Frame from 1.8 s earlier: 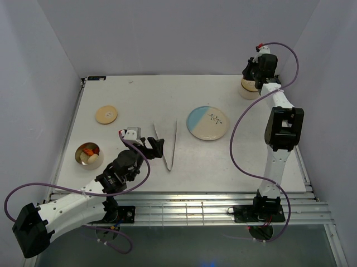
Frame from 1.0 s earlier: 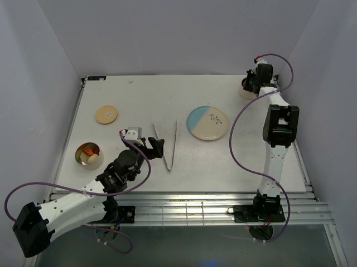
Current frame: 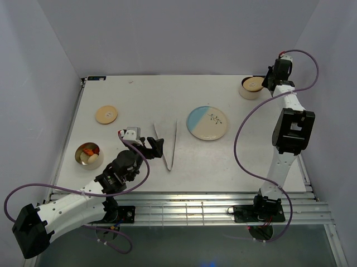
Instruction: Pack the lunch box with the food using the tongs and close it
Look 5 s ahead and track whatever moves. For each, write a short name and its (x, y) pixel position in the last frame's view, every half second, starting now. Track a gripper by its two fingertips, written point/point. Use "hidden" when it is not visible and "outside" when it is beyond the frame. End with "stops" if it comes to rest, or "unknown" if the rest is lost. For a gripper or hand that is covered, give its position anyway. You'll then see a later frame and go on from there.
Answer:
robot's right gripper: (266, 83)/(267, 83) (262, 91)/(262, 91) (258, 82)/(259, 82) (252, 81)/(252, 81) (250, 79)/(250, 79) (246, 79)/(246, 79) (247, 80)/(247, 80) (248, 69)/(248, 69) (246, 84)/(247, 84) (248, 93)/(248, 93) (248, 98)/(248, 98)

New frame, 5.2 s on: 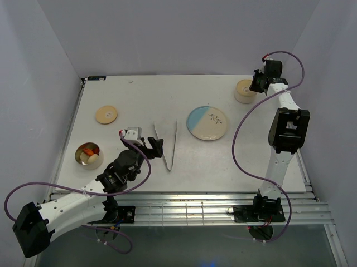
round beige lunch container: (245, 93) (247, 93) (247, 93) (247, 93) (244, 97) (245, 110) (249, 132) (250, 137) stops
round tan lid: (247, 88) (248, 88) (248, 88) (248, 88) (246, 92) (247, 106) (252, 128) (253, 133) stops
robot's left gripper: (144, 138)/(162, 139) (144, 138)/(162, 140) (145, 139)/(163, 140) (145, 139)/(163, 141) (145, 139)/(163, 141) (144, 139)/(162, 140) (144, 139)/(162, 140) (143, 131)/(162, 128) (102, 132)/(115, 119) (89, 152)/(100, 139) (95, 149)/(104, 140)
robot's right gripper: (251, 89)/(251, 89) (255, 87)/(264, 90) (258, 90)/(264, 93) (258, 89)/(260, 90) (258, 95)/(258, 95) (259, 109)/(259, 109) (264, 134)/(267, 136) (260, 129)/(268, 133) (237, 132)/(244, 133) (234, 132)/(241, 132) (233, 132)/(241, 132)

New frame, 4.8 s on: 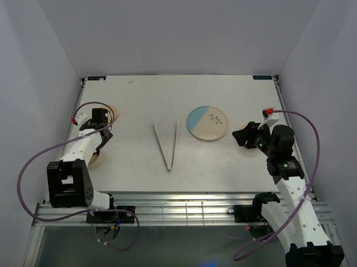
round lunch container with food: (89, 156) (93, 155) (108, 147) (124, 138) stops
robot's left gripper: (93, 151)/(103, 141) (99, 147)/(105, 142) (116, 140)/(116, 140) (132, 132)/(137, 130) (132, 101)/(142, 97) (93, 117)/(97, 110) (96, 125)/(99, 116) (99, 132)/(101, 123) (98, 127)/(100, 119) (100, 124)/(101, 117) (100, 122)/(101, 119)

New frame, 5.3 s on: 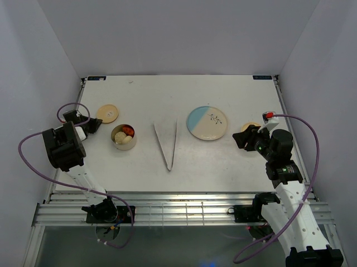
round tan lid: (107, 113) (108, 115) (105, 108) (117, 108) (122, 127) (121, 134) (122, 134) (122, 134) stops
robot's left gripper: (101, 121)/(101, 120) (102, 122)/(102, 122) (99, 116)/(99, 115) (109, 114)/(110, 113) (114, 135)/(114, 135) (113, 142)/(114, 141) (113, 141)/(115, 137) (109, 132)/(111, 129) (130, 131)/(130, 131) (125, 130)/(125, 130) (123, 131)/(123, 131)

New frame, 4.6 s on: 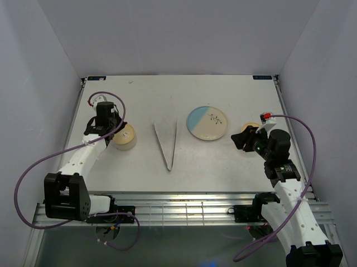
robot's left gripper: (122, 123)/(122, 123) (123, 129)/(123, 129) (116, 117)/(116, 117) (116, 129)/(116, 129) (119, 118)/(119, 118) (125, 127)/(125, 127) (107, 119)/(115, 112) (113, 138)/(123, 128) (117, 138)/(126, 130) (112, 131)/(123, 122) (114, 138)/(123, 129)
robot's right gripper: (232, 136)/(239, 135) (232, 136)/(239, 135) (232, 135)/(239, 135) (232, 136)/(239, 135) (232, 136)/(239, 135) (232, 136)/(239, 135) (232, 136)/(239, 135) (228, 137)/(239, 136) (189, 119)/(204, 115) (144, 114)/(157, 109) (138, 127)/(149, 122)

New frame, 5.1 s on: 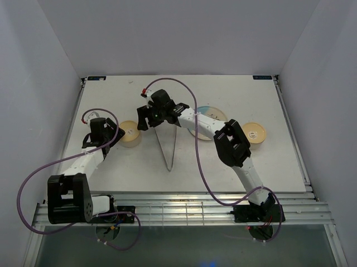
round lunch container with food: (129, 135) (129, 135) (130, 135) (132, 135) (135, 135) (142, 137) (167, 145) (191, 153) (206, 154) (215, 157) (214, 159)
round tan lid: (128, 131) (128, 131) (129, 131) (132, 131) (135, 132) (143, 135) (170, 144) (197, 152) (213, 156) (223, 160) (222, 162)
robot's left gripper: (114, 139)/(123, 131) (114, 140)/(122, 131) (117, 137)/(123, 131) (120, 135)/(124, 132) (124, 137)/(126, 135) (127, 136)/(129, 135) (142, 138)/(144, 137) (184, 137)/(185, 137) (196, 146)/(197, 146) (210, 137)/(211, 137) (201, 152)/(206, 154)
robot's right gripper: (138, 129)/(148, 124) (135, 129)/(144, 125) (133, 130)/(142, 128) (142, 129)/(143, 129) (146, 130)/(146, 130) (149, 129)/(150, 129) (163, 136)/(163, 136) (178, 149)/(179, 149) (209, 147)/(209, 147) (223, 140)/(233, 142) (217, 158)/(228, 160)

